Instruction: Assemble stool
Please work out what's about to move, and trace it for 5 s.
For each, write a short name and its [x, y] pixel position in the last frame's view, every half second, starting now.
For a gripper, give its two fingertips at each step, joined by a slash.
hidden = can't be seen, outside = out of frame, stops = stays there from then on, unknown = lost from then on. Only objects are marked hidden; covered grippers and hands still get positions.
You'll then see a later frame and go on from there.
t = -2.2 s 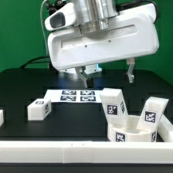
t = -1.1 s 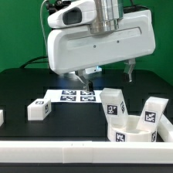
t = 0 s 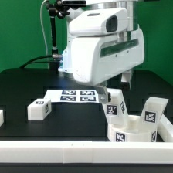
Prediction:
white stool leg: [115, 108] [115, 108] [114, 107] [117, 107] [121, 107] [125, 107] [129, 108] [131, 109] stops
white stool leg: [152, 115] [152, 115] [151, 116] [152, 116] [156, 117] [159, 118] stops
round white stool seat: [132, 131] [132, 131] [132, 131] [133, 131] [137, 132] [140, 133] stops
gripper: [106, 100]/[122, 91] [112, 104]/[128, 94] [114, 102]/[123, 96] [113, 102]/[124, 97] [116, 101]/[134, 99] [116, 100]/[134, 100] [119, 100]/[135, 101] [123, 103]/[130, 107] [125, 102]/[127, 108] [128, 94]/[132, 103] [132, 81]/[138, 88]

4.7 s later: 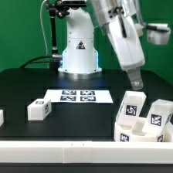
white stool leg: [131, 109] [131, 109] [131, 109] [131, 109] [131, 109] [131, 109] [131, 109] [131, 109] [131, 109] [129, 109] [127, 110]
white stool leg: [159, 118] [159, 118] [159, 118] [159, 118] [159, 118] [159, 118] [159, 118] [159, 118] [159, 118] [157, 118] [155, 118]
gripper: [131, 83]/[136, 90] [130, 82]/[140, 88] [125, 83]/[154, 84] [119, 86]/[153, 83] [117, 89]/[148, 84] [120, 91]/[144, 83] [122, 92]/[137, 83] [126, 97]/[130, 88] [123, 105]/[127, 95] [123, 102]/[125, 97] [122, 102]/[125, 97]

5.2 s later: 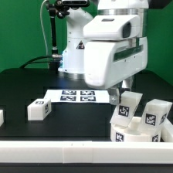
white stool leg: [126, 110] [128, 110] [126, 111] [124, 111] [123, 111] [123, 110] [123, 108] [119, 109] stops
round white stool seat: [136, 132] [139, 133] [140, 133] [140, 133] [140, 133] [140, 133] stops
gripper: [118, 102]/[124, 97] [116, 101]/[130, 98] [115, 100]/[132, 99] [116, 100]/[133, 100] [122, 99]/[134, 102] [128, 98]/[134, 102] [133, 98]/[133, 103] [135, 93]/[136, 101] [134, 85]/[144, 90] [127, 80]/[156, 83] [125, 81]/[159, 81]

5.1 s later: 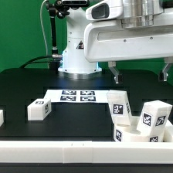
white stool leg: [119, 109] [119, 109] [119, 109] [119, 109] [119, 109] [119, 109] [118, 110] [119, 110] [122, 109] [124, 110] [125, 111]
gripper: [124, 82]/[159, 81] [126, 83]/[155, 79] [126, 86]/[146, 79] [125, 89]/[135, 80] [119, 100]/[129, 90] [116, 104]/[127, 94] [121, 102]/[126, 97] [119, 101]/[128, 97] [117, 101]/[132, 98] [117, 99]/[134, 100] [118, 99]/[134, 100]

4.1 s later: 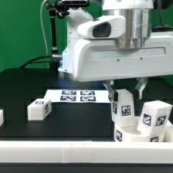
white stool leg: [123, 109] [124, 110] [126, 111] [127, 112] [129, 112] stops
gripper: [116, 100]/[133, 99] [117, 99]/[134, 100] [118, 99]/[134, 101] [118, 100]/[129, 102] [122, 99]/[127, 103] [125, 99]/[125, 104] [132, 88]/[135, 94] [127, 89]/[141, 93] [123, 90]/[154, 90] [120, 91]/[153, 89] [122, 91]/[151, 86]

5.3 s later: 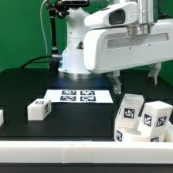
white stool leg: [129, 112] [129, 112] [129, 112] [129, 111] [129, 111] [128, 112] [128, 113] [126, 113] [123, 113] stops
white stool leg: [154, 119] [154, 119] [154, 119] [154, 119] [154, 119] [153, 120] [153, 120] [153, 120] [152, 120] [141, 123] [141, 123]
round white stool seat: [139, 133] [139, 133] [139, 133] [139, 133] [139, 133] [139, 133] [139, 133] [140, 133] [140, 133] [142, 137] [142, 137]
gripper: [122, 92]/[148, 86] [122, 97]/[136, 90] [126, 102]/[127, 94] [124, 106]/[123, 99] [123, 105]/[123, 100] [119, 105]/[126, 101] [117, 104]/[132, 102] [117, 103]/[133, 103] [116, 103]/[133, 104] [123, 102]/[136, 104] [125, 101]/[135, 105]

